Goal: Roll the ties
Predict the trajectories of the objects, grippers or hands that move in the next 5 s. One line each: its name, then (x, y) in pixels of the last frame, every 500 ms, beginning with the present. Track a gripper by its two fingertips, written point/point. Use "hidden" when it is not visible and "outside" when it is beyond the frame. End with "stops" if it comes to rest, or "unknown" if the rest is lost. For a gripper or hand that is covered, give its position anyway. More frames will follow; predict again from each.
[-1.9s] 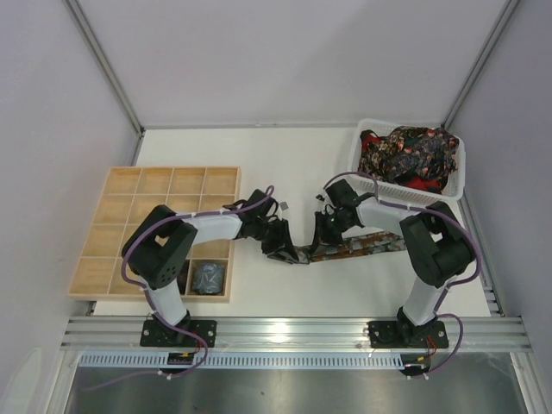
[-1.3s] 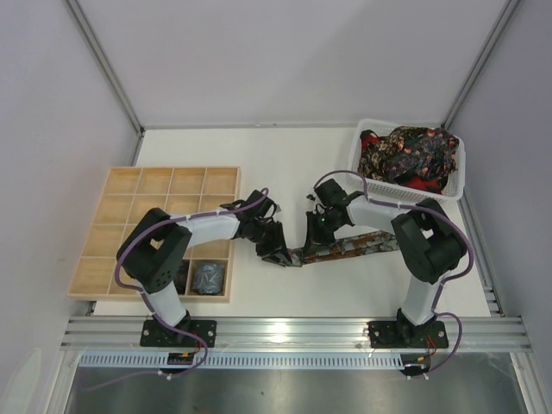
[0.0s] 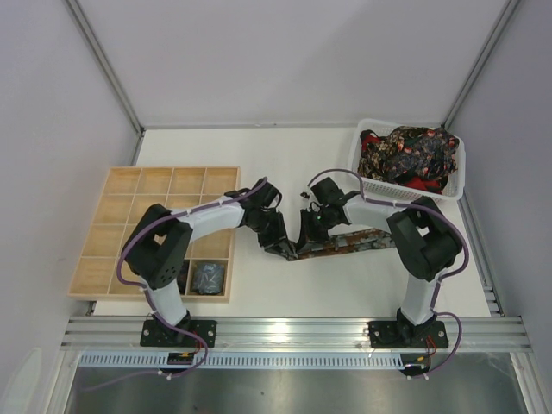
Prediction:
brown and grey floral tie: (345, 244) (346, 240) (347, 235) (348, 232) stops
robot's left gripper: (287, 255)/(292, 252) (291, 249)/(300, 245) (297, 248)/(301, 247) (300, 247)/(307, 244) (302, 247)/(317, 243) (305, 243)/(322, 239) (304, 239)/(320, 236) (281, 225)/(300, 222) (294, 209)/(306, 209) (304, 211)/(306, 211) (299, 224)/(300, 224)
robot's right gripper: (297, 251)/(297, 251) (295, 250)/(295, 250) (303, 240)/(303, 240) (316, 240)/(316, 240) (317, 239)/(317, 239) (326, 236)/(326, 236) (319, 224)/(319, 224) (306, 231)/(306, 231) (312, 237)/(312, 237) (313, 234)/(314, 234) (318, 234)/(318, 234)

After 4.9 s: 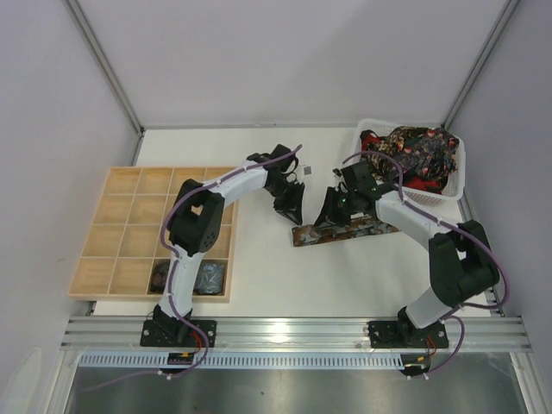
robot's left gripper: (300, 223)/(301, 223) (300, 225)/(300, 225) (300, 230)/(300, 230) (299, 230)/(299, 230) (295, 218)/(295, 218) (307, 229)/(307, 229) (304, 229)/(304, 229) (302, 235)/(302, 235) (288, 220)/(294, 219) (289, 204)/(298, 203) (282, 220)/(291, 219)
robot's right gripper: (315, 226)/(316, 227) (315, 256)/(315, 256) (305, 253)/(305, 253) (304, 247)/(304, 247) (319, 246)/(319, 246) (316, 247)/(316, 247) (313, 246)/(313, 246) (310, 247)/(310, 247) (316, 247)/(316, 247) (317, 249)/(317, 249) (313, 250)/(313, 250)

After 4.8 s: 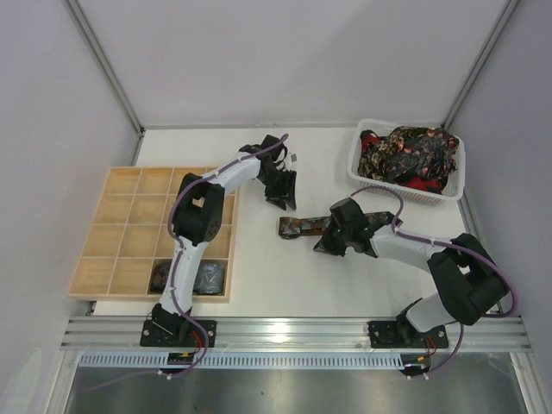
robot's left gripper: (285, 210)/(295, 210) (280, 240)/(287, 240) (283, 219)/(290, 219) (286, 231)/(293, 232) (290, 236)/(297, 236) (282, 217)/(293, 217) (268, 212)/(286, 210) (270, 232)/(287, 225) (272, 239)/(289, 231) (272, 237)/(290, 230) (276, 245)/(292, 236)
robot's right gripper: (315, 248)/(315, 248) (310, 262)/(310, 262) (302, 271)/(302, 271) (292, 263)/(292, 263) (295, 251)/(295, 251) (309, 253)/(309, 253) (308, 227)/(308, 227) (298, 233)/(298, 233) (299, 233)/(299, 233) (289, 232)/(289, 232) (301, 241)/(301, 241)

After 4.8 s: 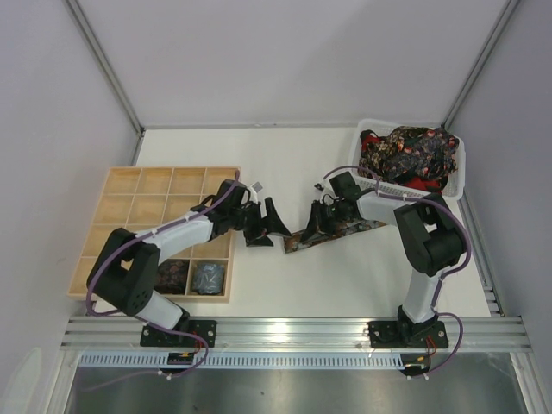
brown and grey floral tie: (341, 230) (339, 228) (336, 225) (343, 232) (350, 240) (362, 267) (362, 268) (362, 268) (362, 266) (361, 264) (357, 261)
robot's left gripper: (273, 243)/(290, 235) (281, 244)/(296, 238) (272, 240)/(290, 237) (273, 230)/(290, 227) (272, 228)/(289, 224) (281, 242)/(298, 240) (280, 258)/(297, 257) (282, 270)/(299, 268) (287, 271)/(303, 269) (299, 268)/(314, 265) (305, 270)/(306, 270)
robot's right gripper: (302, 241)/(302, 241) (301, 239)/(301, 239) (301, 230)/(302, 230) (319, 216)/(320, 216) (333, 237)/(333, 238) (339, 258)/(344, 259) (318, 275)/(326, 275) (318, 270)/(326, 271) (321, 267)/(327, 268) (321, 266)/(326, 267) (318, 264)/(323, 264)

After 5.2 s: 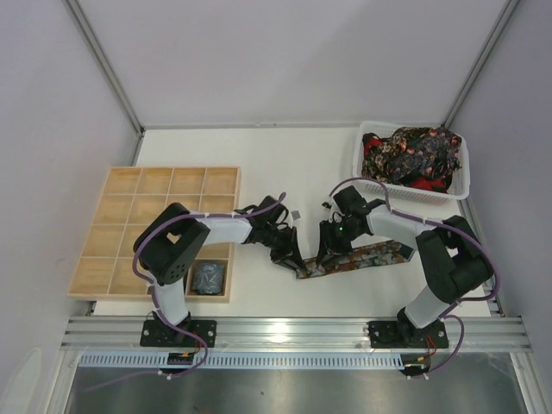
brown and grey floral tie: (355, 260) (346, 257) (337, 255) (333, 254) (331, 252) (335, 248) (340, 243) (341, 240) (334, 241) (327, 242) (326, 238)
robot's left gripper: (304, 270)/(304, 270) (294, 271)/(294, 271) (290, 264)/(290, 264) (288, 260)/(288, 260) (292, 256)/(292, 256) (298, 254)/(298, 254) (307, 249)/(307, 249) (308, 244)/(308, 244) (295, 249)/(296, 249) stops
robot's right gripper: (318, 262)/(323, 262) (310, 262)/(310, 262) (298, 263)/(298, 263) (292, 261)/(292, 261) (291, 258)/(291, 258) (293, 258)/(293, 258) (306, 252)/(306, 252) (310, 241)/(310, 241) (292, 250)/(292, 250) (296, 251)/(296, 251) (304, 248)/(304, 248)

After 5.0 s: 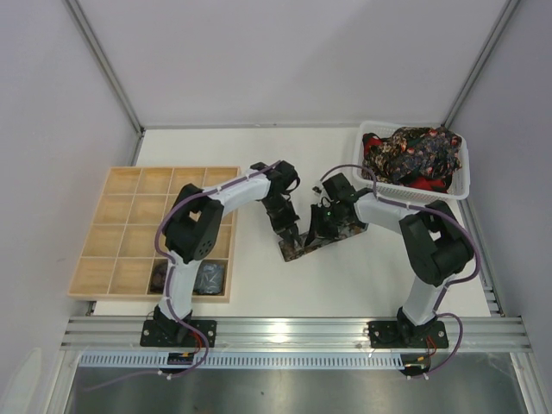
robot's left gripper: (298, 245)/(298, 245) (298, 244)/(303, 242) (297, 244)/(318, 234) (293, 239)/(318, 228) (284, 224)/(306, 215) (270, 224)/(290, 214) (276, 235)/(295, 224) (288, 228)/(306, 218) (279, 219)/(299, 213) (265, 218)/(284, 208) (273, 221)/(289, 209)
robot's right gripper: (306, 245)/(306, 245) (314, 241)/(314, 241) (313, 241)/(313, 241) (319, 244)/(319, 244) (305, 219)/(307, 219) (297, 237)/(298, 237) (308, 236)/(308, 236) (316, 233)/(316, 233) (316, 231)/(316, 231) (295, 224)/(295, 224) (302, 225)/(302, 225)

